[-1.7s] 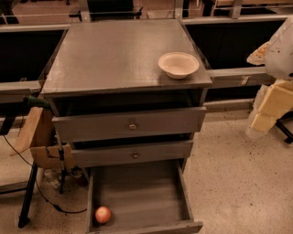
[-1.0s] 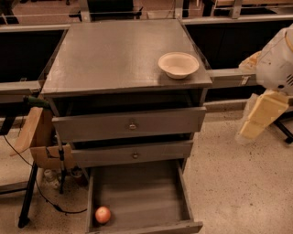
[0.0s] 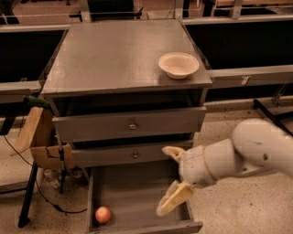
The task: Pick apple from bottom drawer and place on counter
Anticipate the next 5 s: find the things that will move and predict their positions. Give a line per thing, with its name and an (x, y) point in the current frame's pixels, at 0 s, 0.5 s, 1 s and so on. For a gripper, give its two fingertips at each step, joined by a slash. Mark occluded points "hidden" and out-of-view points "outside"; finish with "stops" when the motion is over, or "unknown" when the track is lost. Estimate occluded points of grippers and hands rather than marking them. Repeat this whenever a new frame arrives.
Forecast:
robot gripper: (163, 149)/(159, 213) (154, 151)/(150, 213) (144, 152)/(141, 212) (136, 163)/(132, 219) (128, 175)/(119, 227) (128, 179)/(117, 230) (123, 178)/(113, 226) (116, 178)/(107, 221) (112, 182)/(103, 223) (109, 188)/(99, 226) (108, 191)/(95, 225)

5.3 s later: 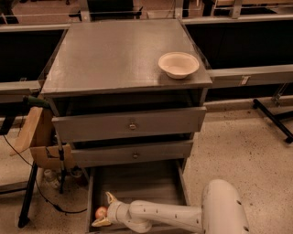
red apple: (103, 215) (103, 215) (103, 215) (103, 215) (103, 215) (103, 215) (103, 215) (103, 214) (103, 213) (109, 206) (116, 199)
robot gripper: (107, 193)/(93, 225) (105, 195)/(93, 220) (110, 189)/(92, 228) (109, 188)/(93, 226) (108, 187)/(95, 225) (108, 189)/(96, 226) (107, 191)/(96, 227) (103, 197)/(96, 224) (100, 202)/(97, 221) (106, 195)/(102, 215) (112, 189)/(108, 209)

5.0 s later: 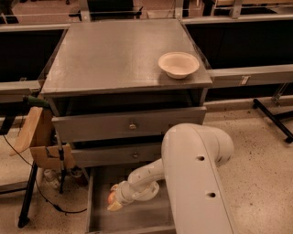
red apple: (116, 199) (110, 181) (105, 164) hidden hidden hidden hidden hidden (103, 112) (105, 102) (122, 85)
robot gripper: (112, 189)/(108, 209) (105, 172)/(103, 192) (99, 155)/(98, 176) (88, 129)/(91, 149) (86, 118)/(90, 139) (87, 114)/(92, 135) (91, 112)/(95, 133) (92, 110)/(98, 131) (92, 103)/(102, 125) (92, 94)/(104, 117) (110, 76)/(120, 99)

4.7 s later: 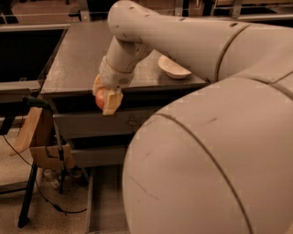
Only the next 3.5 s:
red apple: (107, 99) (129, 77) (139, 54) (135, 45) (132, 45) (130, 50) (127, 54) (127, 56)
robot gripper: (95, 91)/(107, 114) (117, 68)/(127, 91) (128, 45)/(136, 68) (126, 34)/(129, 58) (124, 34)/(126, 57) (122, 39)/(124, 61) (120, 44)/(122, 65) (121, 40)/(123, 69)

